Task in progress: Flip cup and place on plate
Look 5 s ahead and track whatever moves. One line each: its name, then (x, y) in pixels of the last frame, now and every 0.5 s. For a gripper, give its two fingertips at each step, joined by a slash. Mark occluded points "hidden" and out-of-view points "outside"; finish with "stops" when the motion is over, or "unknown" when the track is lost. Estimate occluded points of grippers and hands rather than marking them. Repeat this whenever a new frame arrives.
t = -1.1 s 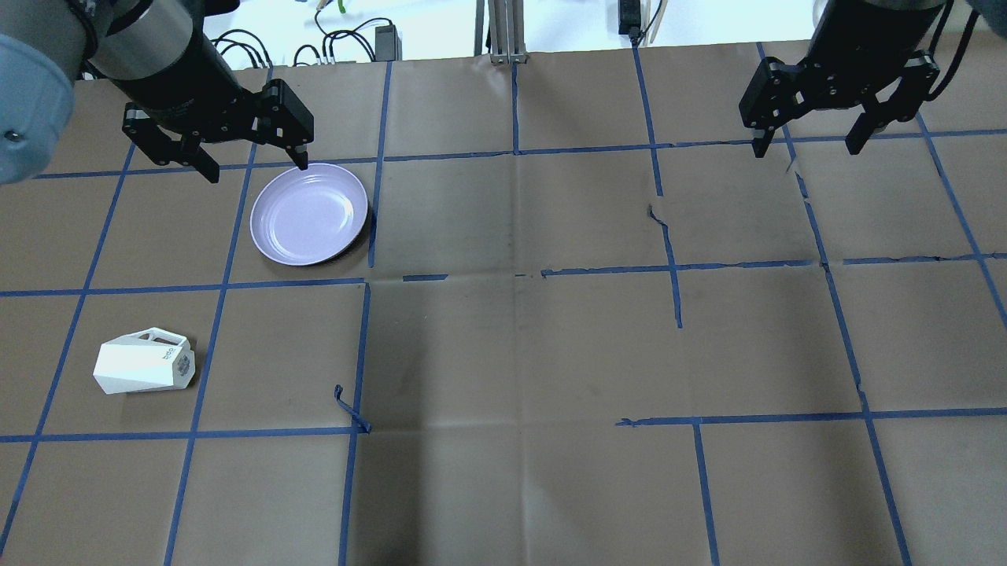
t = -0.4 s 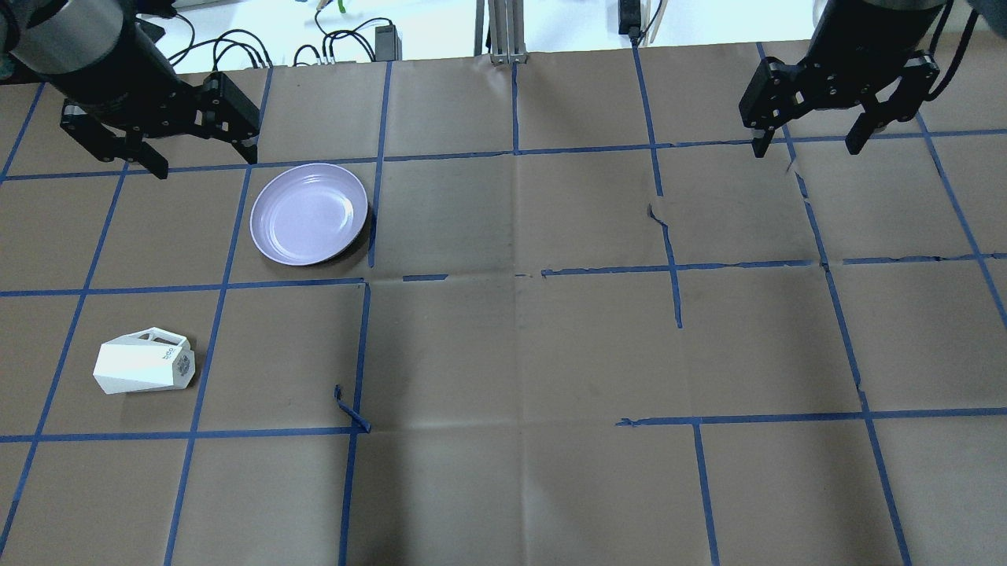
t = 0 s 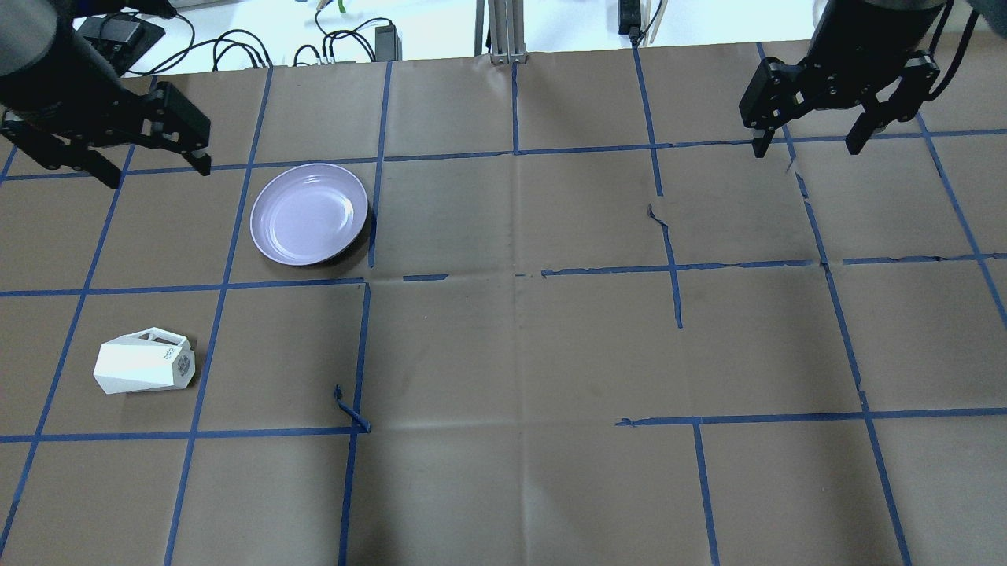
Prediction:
white faceted cup: (145, 363) (145, 363) (145, 363) (145, 363) (145, 363) (145, 363) (146, 362) (150, 360) (147, 352) (140, 309) (170, 245)
robot's left gripper: (76, 191)/(160, 181) outside/(8, 234) outside outside outside (48, 331)/(41, 322) (103, 339)/(89, 327) (131, 343)/(121, 335) (129, 337)/(128, 335) (109, 293)/(108, 291) (166, 218)/(167, 218)

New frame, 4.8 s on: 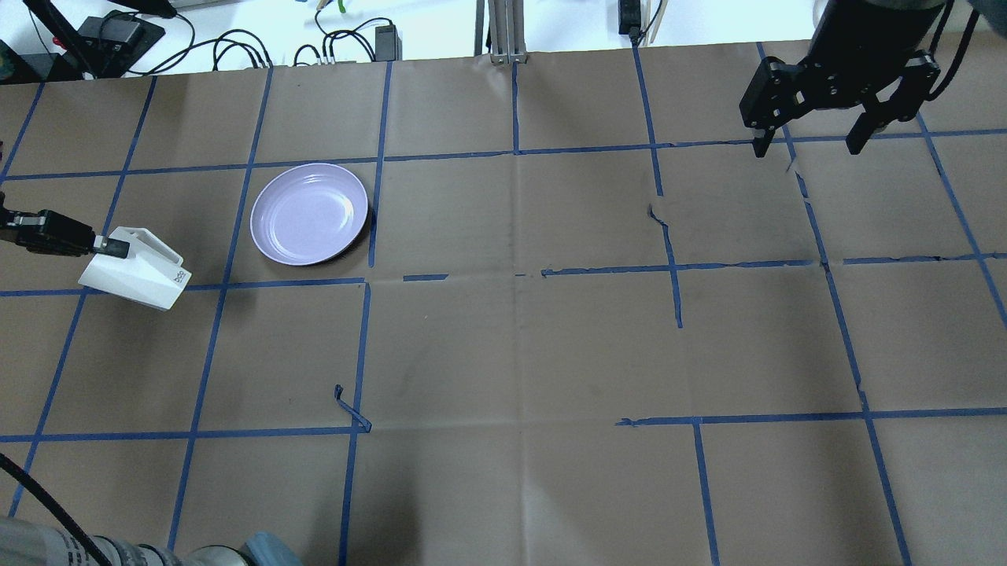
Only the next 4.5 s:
white faceted cup: (137, 270) (207, 217) (232, 200) (267, 208) (298, 218) stops
robot's left gripper: (127, 253)/(128, 252) (210, 197)/(212, 197) (262, 181)/(264, 182) (299, 191)/(302, 192) (316, 204)/(322, 207) (295, 193)/(331, 206) (261, 175)/(323, 175) (239, 171)/(315, 165) (235, 192)/(314, 186) (222, 211)/(304, 208)

